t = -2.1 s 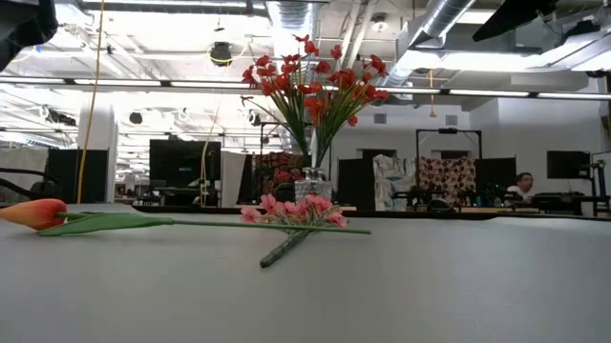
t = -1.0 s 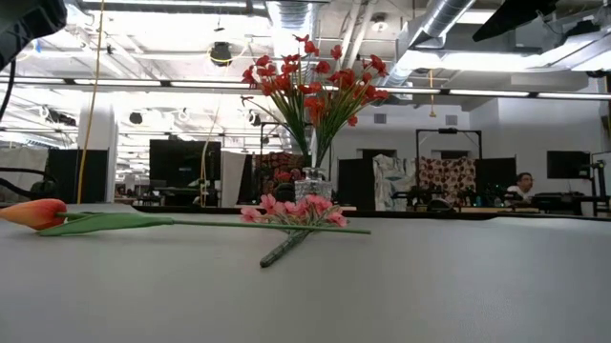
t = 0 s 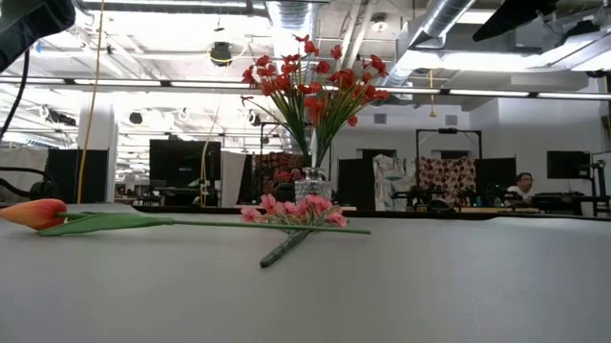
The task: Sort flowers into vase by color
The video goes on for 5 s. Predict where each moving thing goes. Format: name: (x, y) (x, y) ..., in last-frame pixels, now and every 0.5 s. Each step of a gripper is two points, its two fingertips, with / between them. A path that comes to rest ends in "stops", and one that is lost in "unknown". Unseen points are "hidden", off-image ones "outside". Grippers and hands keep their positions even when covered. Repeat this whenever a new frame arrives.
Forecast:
orange-red tulip: (143, 221) (143, 221) (143, 221) (143, 221) (143, 221) (143, 221) (143, 221) (143, 221) (143, 220) (148, 198) (185, 193)
robot's left gripper: outside outside outside outside outside (220, 73)/(216, 55) (213, 159)/(205, 150) (198, 217)/(186, 215) (186, 235)/(181, 235) (172, 213)/(171, 213) (190, 205)/(190, 205)
robot's right gripper: (472, 41)/(472, 42) (472, 41)/(472, 42) (472, 41)/(472, 42) (472, 41)/(472, 42) (472, 41)/(472, 42) (472, 41)/(472, 42) (472, 41)/(472, 42) (472, 41)/(472, 42) (472, 41)/(472, 42) (472, 40)/(472, 41) (467, 19)/(467, 20)

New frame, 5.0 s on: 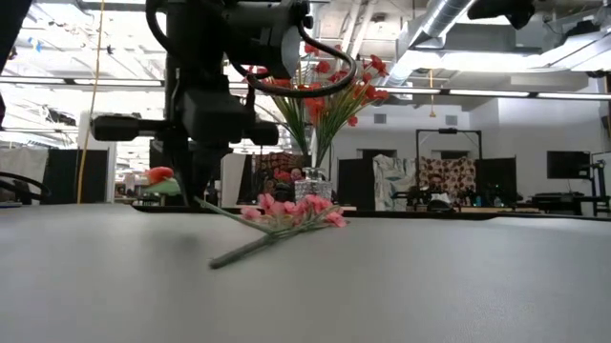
orange-red tulip: (185, 193) (196, 217) (196, 216) (196, 216) (196, 216) (196, 216) (196, 216) (204, 219) (231, 162) hidden hidden
robot's left gripper: (190, 205)/(190, 205) (209, 197)/(198, 199) (189, 191)/(175, 196) (192, 187)/(205, 190) (216, 187)/(237, 188) (187, 207)/(208, 210) (193, 223)/(213, 227) (205, 224)/(206, 224) (219, 184)/(219, 184) (240, 65)/(240, 65) outside
robot's right gripper: (467, 19)/(467, 20) (457, 31)/(457, 34) (445, 26)/(446, 34) stops

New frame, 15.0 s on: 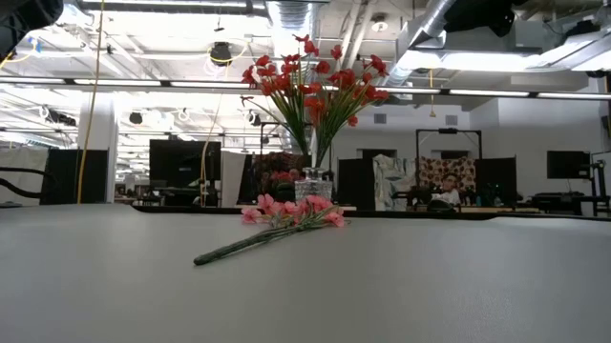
robot's left gripper: outside outside outside outside outside (227, 18)/(227, 18) (202, 41)/(202, 41) (190, 60)/(190, 60) (190, 58)/(190, 58) (190, 59)/(190, 59) (186, 68)/(186, 68)
robot's right gripper: (444, 22)/(444, 33) (444, 22)/(444, 33) (444, 22)/(444, 33) (444, 22)/(444, 33) (444, 22)/(444, 33) (444, 22)/(444, 33) (438, 16)/(439, 29) (387, 18)/(394, 37) (350, 63)/(366, 82) (336, 129)/(359, 143) (309, 179)/(337, 195)

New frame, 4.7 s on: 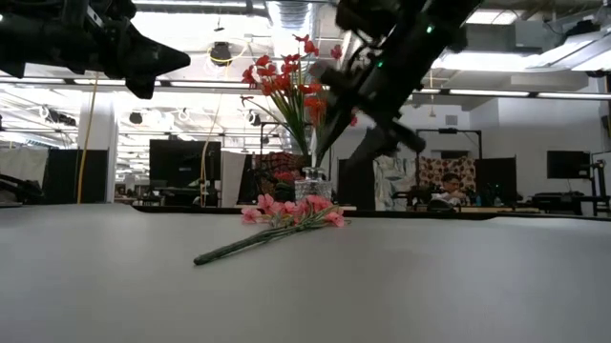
pink flower bunch: (283, 225) (283, 225) (285, 224) (300, 218) (314, 213) (352, 167) (416, 63) hidden hidden (554, 1) hidden
robot's right gripper: (323, 151)/(348, 166) (302, 194)/(331, 211) (290, 210)/(319, 227) (296, 214)/(318, 226) (307, 221)/(308, 221) (352, 167)/(353, 167) (411, 63)/(412, 64) outside outside outside outside

